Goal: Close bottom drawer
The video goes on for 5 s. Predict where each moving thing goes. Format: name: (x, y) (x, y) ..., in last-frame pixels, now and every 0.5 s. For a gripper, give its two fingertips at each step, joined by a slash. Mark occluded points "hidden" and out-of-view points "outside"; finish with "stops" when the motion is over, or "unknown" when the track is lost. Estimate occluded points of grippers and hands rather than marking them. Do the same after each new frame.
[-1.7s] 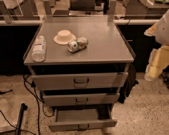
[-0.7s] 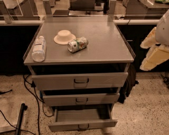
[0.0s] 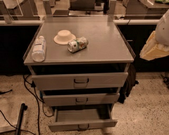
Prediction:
robot gripper with yellow fingers: (140, 54)/(141, 57) (143, 60)/(143, 63) (141, 73)/(142, 76) (137, 85)/(138, 89) (135, 94)/(135, 98) (129, 103)/(129, 107) (123, 113)/(123, 116) (119, 122)/(120, 125) (117, 122)/(118, 125) (113, 122)/(114, 125) (109, 126)/(110, 129)

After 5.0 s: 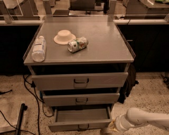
robot gripper with yellow fingers: (109, 126)/(110, 129) (108, 128)/(109, 131) (108, 131)/(109, 133) (108, 134)/(109, 134) (107, 134)/(108, 134) (105, 134)/(106, 134) (104, 133)/(105, 134) (104, 131)/(104, 134) (103, 129)/(104, 132) stops

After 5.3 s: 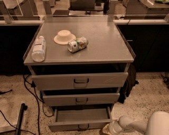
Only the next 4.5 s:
gray drawer with black handle: (83, 118) (83, 114) (82, 110) stops
robot gripper with yellow fingers: (103, 129)/(104, 132) (104, 124)/(106, 133) (106, 120)/(108, 134) (105, 120)/(106, 131) (104, 121)/(104, 128) (103, 122)/(103, 125) (101, 121)/(102, 123) (102, 119)/(102, 125) (102, 117)/(102, 127) (102, 115)/(102, 129)

